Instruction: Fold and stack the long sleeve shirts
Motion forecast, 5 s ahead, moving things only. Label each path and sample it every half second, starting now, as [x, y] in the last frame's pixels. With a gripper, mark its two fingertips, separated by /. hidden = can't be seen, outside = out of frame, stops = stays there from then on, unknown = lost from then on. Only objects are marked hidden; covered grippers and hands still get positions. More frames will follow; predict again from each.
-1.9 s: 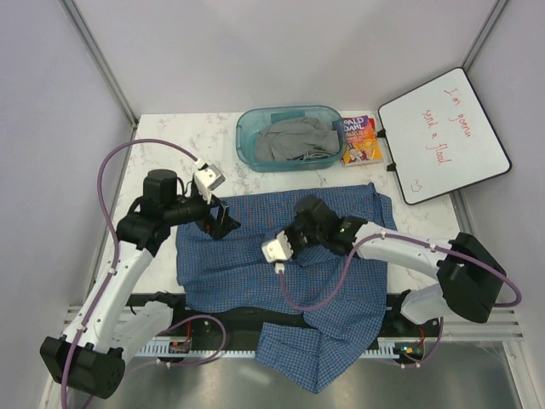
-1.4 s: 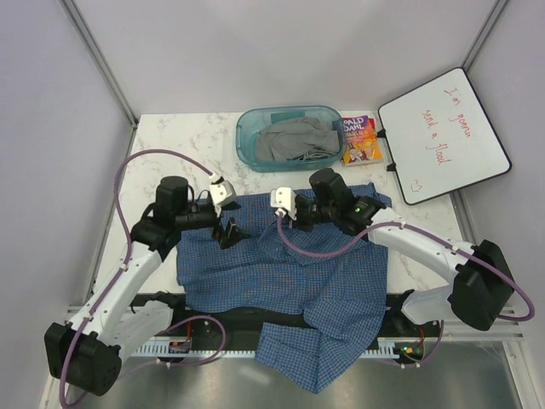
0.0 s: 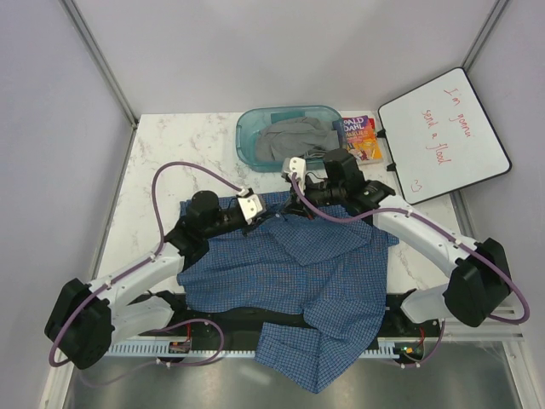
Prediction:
blue checked long sleeve shirt: [293, 271] [293, 271] [293, 271] [293, 271] [293, 271] [293, 271] [293, 271] [293, 271] [291, 269] [291, 258] [290, 253]
robot's left gripper: [273, 207]/[275, 213] [271, 236]/[271, 236] [283, 273]/[283, 273] [284, 284]/[284, 284] [283, 259]/[283, 259] [241, 215]/[241, 215] [224, 222]/[224, 222] [204, 216]/[217, 225] [205, 225]/[215, 232] [204, 208]/[215, 216] [203, 234]/[213, 253]
robot's right gripper: [281, 211]/[281, 211] [319, 196]/[330, 171] [345, 184]/[351, 180] [365, 203]/[369, 201] [362, 206]/[371, 201] [353, 202]/[364, 195] [353, 204]/[363, 198] [359, 213]/[368, 205] [353, 226]/[361, 218] [352, 202]/[361, 192] [354, 283]/[351, 261]

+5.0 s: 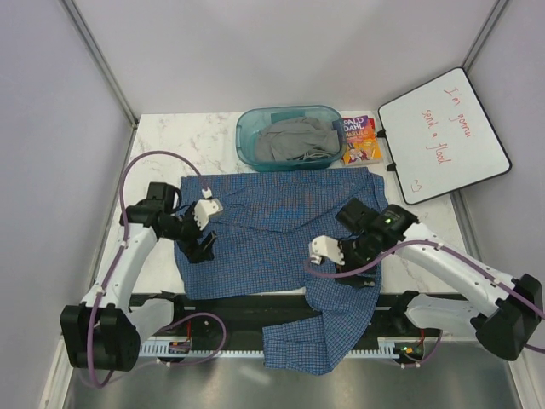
blue checked long sleeve shirt: [290, 253] [290, 253] [290, 253] [290, 252] [290, 251] [287, 245] [291, 226] [290, 218] stops
robot's left gripper: [203, 236]/[213, 256] [203, 252]/[211, 271] [196, 259]/[202, 279] [194, 274]/[192, 291] [194, 282]/[191, 293] [194, 267]/[194, 267] [195, 227]/[195, 227] [195, 212]/[195, 213] [191, 210]/[191, 211] [183, 200]/[188, 210] [203, 228]/[207, 236]
robot's right gripper: [354, 288]/[350, 265] [349, 310]/[339, 291] [349, 310]/[345, 300] [346, 296]/[346, 296] [343, 284]/[343, 284] [341, 254]/[341, 254] [343, 194]/[343, 194] [336, 180]/[336, 180] [334, 170]/[334, 170] [340, 174]/[346, 161] [361, 208]/[367, 205]

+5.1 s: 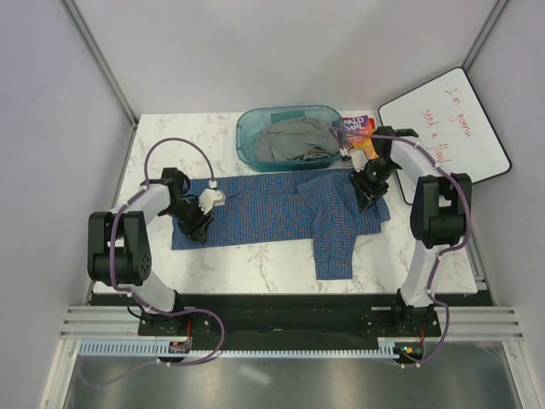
blue checked long sleeve shirt: [290, 216] [287, 218] [284, 224] [286, 234] stops
robot's left gripper: [201, 233]/[206, 241] [195, 240]/[198, 248] [195, 223]/[199, 233] [195, 232]/[198, 240] [193, 240]/[197, 250] [195, 233]/[200, 245] [196, 235]/[200, 245] [196, 235]/[199, 245] [196, 235]/[200, 245] [196, 235]/[200, 244] [236, 218]/[236, 238]
robot's right gripper: [360, 211]/[365, 208] [356, 246]/[360, 244] [361, 206]/[367, 202] [370, 231]/[375, 228] [369, 213]/[378, 203] [347, 208]/[356, 195] [349, 202]/[349, 202] [343, 205]/[350, 193] [346, 206]/[346, 206] [341, 199]/[341, 199] [347, 199]/[356, 185]

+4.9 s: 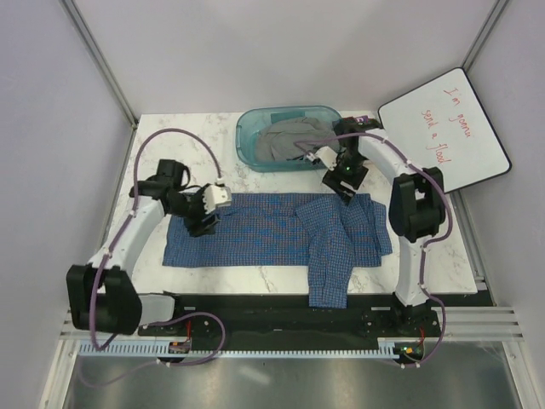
blue checked long sleeve shirt: [287, 237] [287, 237] [287, 237] [284, 234] [278, 229] [278, 230] [278, 228] [278, 228] [278, 229] [278, 229] [278, 225]
robot's left gripper: [212, 214]/[216, 232] [311, 283]/[304, 301] [330, 285]/[326, 301] [327, 288]/[327, 288] [308, 203]/[308, 203] [303, 215]/[303, 215] [259, 182]/[262, 198] [252, 212]/[268, 201] [258, 214]/[272, 191] [265, 214]/[277, 193] [275, 190]/[275, 190]
robot's right gripper: [346, 204]/[354, 190] [351, 200]/[362, 195] [353, 204]/[364, 201] [357, 205]/[367, 200] [352, 197]/[360, 175] [321, 218]/[322, 192] [310, 191]/[310, 191] [301, 190]/[301, 190] [289, 204]/[289, 204] [281, 209]/[281, 209] [286, 215]/[294, 198]

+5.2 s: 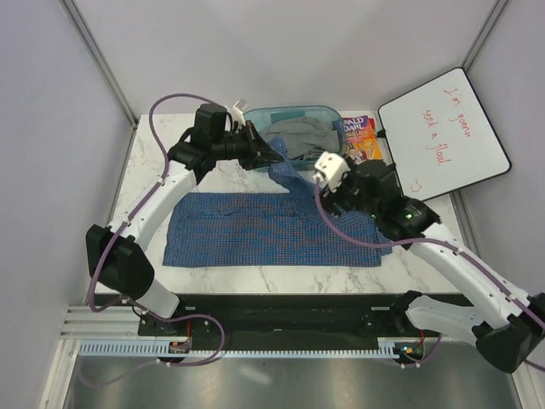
robot's left gripper: [284, 160]/[284, 160] [273, 194]/[273, 194] [230, 215]/[230, 215] [218, 226]/[221, 228] [210, 224]/[218, 228] [206, 223]/[215, 227] [203, 225]/[212, 227] [205, 225]/[211, 227] [209, 222]/[209, 222] [194, 214]/[200, 217] [216, 224]/[222, 230]
robot's right gripper: [321, 197]/[337, 174] [366, 188]/[386, 173] [359, 202]/[375, 191] [348, 213]/[357, 205] [302, 196]/[309, 184] [276, 201]/[280, 187] [278, 206]/[280, 198] [282, 202]/[282, 202] [285, 195]/[285, 195] [284, 193]/[290, 180] [327, 227]/[333, 218]

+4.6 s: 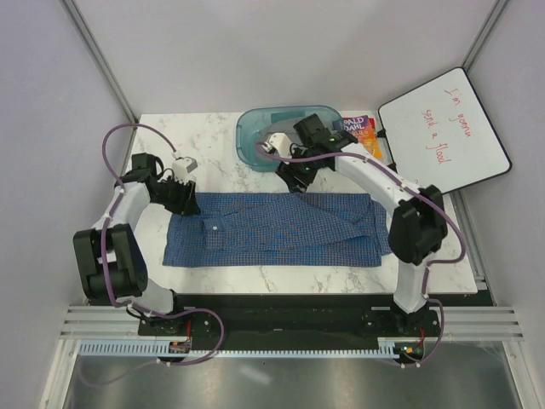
robot's left gripper: [193, 208]/[201, 212] [212, 227]/[218, 232] [187, 217]/[201, 224] [186, 206]/[203, 213] [193, 226]/[205, 228] [199, 231]/[207, 232] [201, 224]/[201, 224] [190, 217]/[190, 217] [190, 214]/[190, 214] [184, 210]/[184, 210] [195, 212]/[195, 212]
robot's right gripper: [291, 191]/[297, 178] [330, 233]/[337, 225] [326, 238]/[333, 230] [323, 224]/[331, 215] [328, 224]/[337, 215] [330, 223]/[338, 215] [330, 223]/[339, 215] [332, 226]/[340, 219] [334, 230]/[340, 223] [332, 231]/[336, 226] [324, 237]/[331, 228]

